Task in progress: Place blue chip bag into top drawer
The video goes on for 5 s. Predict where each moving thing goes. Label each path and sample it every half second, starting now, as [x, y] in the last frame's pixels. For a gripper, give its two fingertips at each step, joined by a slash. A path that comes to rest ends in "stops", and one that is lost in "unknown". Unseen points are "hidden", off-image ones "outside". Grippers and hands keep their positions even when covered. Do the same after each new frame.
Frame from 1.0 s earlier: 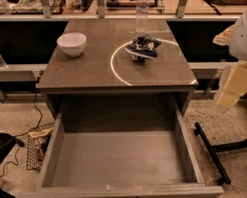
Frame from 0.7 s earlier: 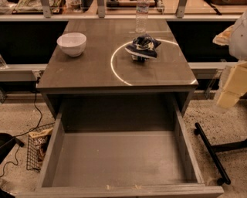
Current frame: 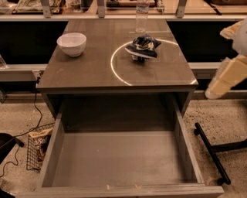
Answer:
blue chip bag: [143, 48] [143, 48] [143, 48] [143, 48] [143, 48] [143, 48] [142, 47] [141, 46] [136, 40] [129, 36] [128, 36]
robot gripper: [209, 95]/[222, 34] [189, 81]/[213, 38] [177, 68]/[209, 33] [169, 55]/[207, 25] [157, 53]/[194, 25] [149, 61]/[179, 36] [144, 62]/[166, 42] [140, 60]/[154, 45] [134, 47]/[138, 42] [129, 44]/[132, 40] [128, 43]/[130, 39]

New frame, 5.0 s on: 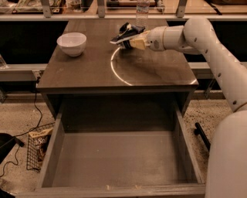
blue chip bag: [128, 36] [123, 25] [121, 15] [120, 15] [118, 11] [122, 20] [126, 29] [129, 47] [132, 80] [133, 81] [134, 83]
robot gripper: [128, 43]/[130, 39] [125, 27]/[128, 24] [125, 10]/[127, 7] [124, 9]/[126, 6] [123, 5]/[125, 1] [127, 12]/[130, 8] [132, 19]/[134, 15] [135, 37]/[138, 33] [138, 77]/[140, 73] stops

